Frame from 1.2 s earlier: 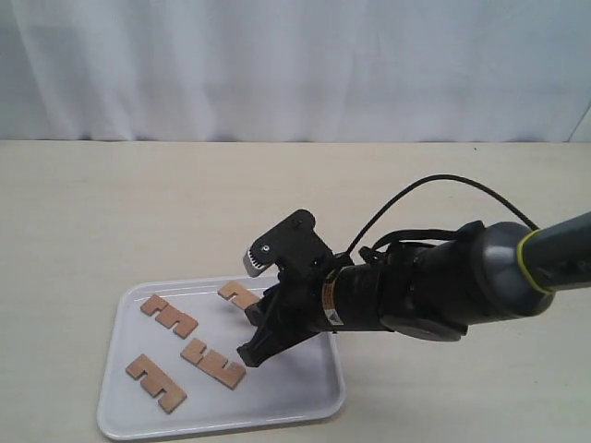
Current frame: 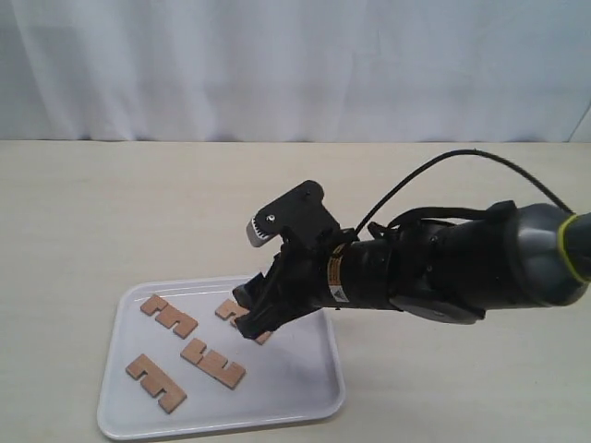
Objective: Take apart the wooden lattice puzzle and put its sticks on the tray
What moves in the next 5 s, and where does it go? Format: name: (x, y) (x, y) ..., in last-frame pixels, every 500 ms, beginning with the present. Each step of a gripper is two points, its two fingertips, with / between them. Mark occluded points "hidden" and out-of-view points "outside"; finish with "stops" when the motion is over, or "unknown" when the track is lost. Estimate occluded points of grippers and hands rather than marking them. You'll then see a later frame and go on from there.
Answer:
robot's right gripper: (233, 293)/(274, 261) (312, 203)/(316, 201) (483, 219)/(487, 219) (578, 181)/(583, 181) outside outside outside outside outside outside outside

